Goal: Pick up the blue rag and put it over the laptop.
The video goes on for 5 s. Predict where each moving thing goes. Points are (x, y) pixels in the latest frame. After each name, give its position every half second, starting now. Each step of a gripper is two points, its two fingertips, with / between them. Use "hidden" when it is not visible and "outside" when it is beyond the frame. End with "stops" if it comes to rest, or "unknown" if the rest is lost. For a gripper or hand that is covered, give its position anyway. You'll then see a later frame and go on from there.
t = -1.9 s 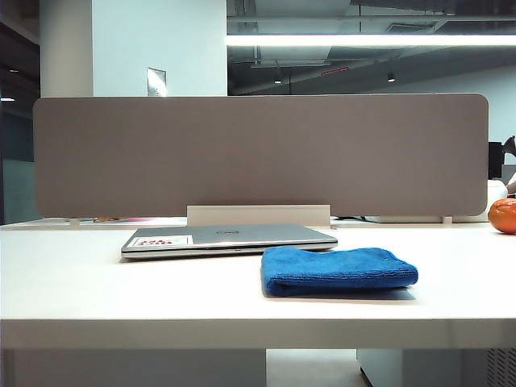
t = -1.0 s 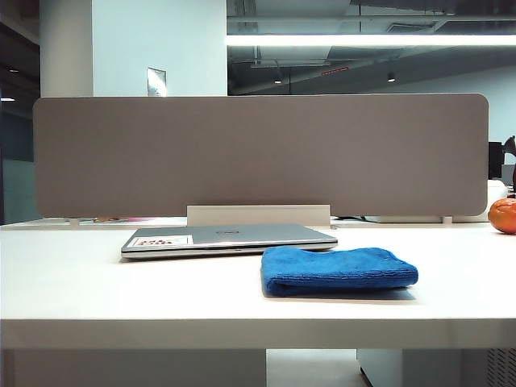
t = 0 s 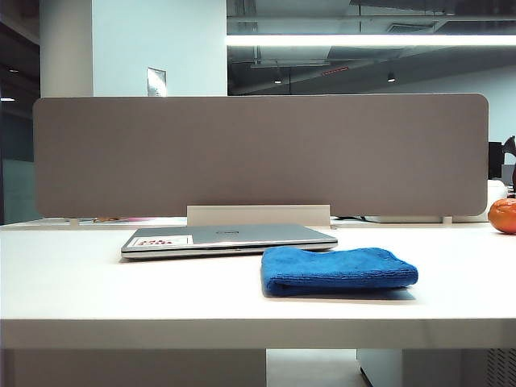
robot's left gripper: outside outside outside outside (75, 59)/(76, 58) (186, 115)/(187, 114) (251, 193)/(252, 193) (262, 213)/(284, 201) (257, 266)/(285, 249) (261, 277)/(289, 260) (279, 277)/(292, 270)

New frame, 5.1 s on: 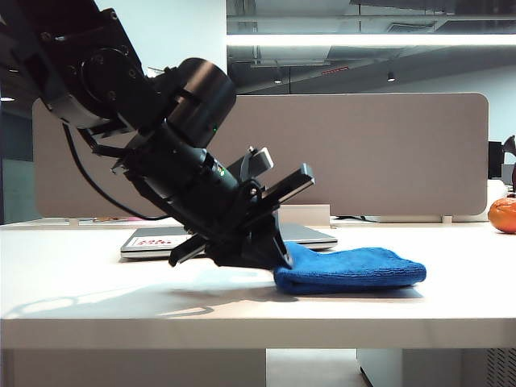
blue rag: (347, 270) (351, 245) (315, 206) (245, 167) (240, 199) (238, 220) (237, 226) stops
robot's left gripper: (286, 269)/(290, 267) (310, 219)/(311, 218) (300, 148)/(301, 147) (244, 120)/(245, 119) (239, 163)/(240, 162) (218, 212)/(220, 212) (168, 215)/(195, 210) (147, 168)/(147, 168) (123, 88)/(124, 88) (82, 107)/(83, 107) (25, 149)/(26, 149)

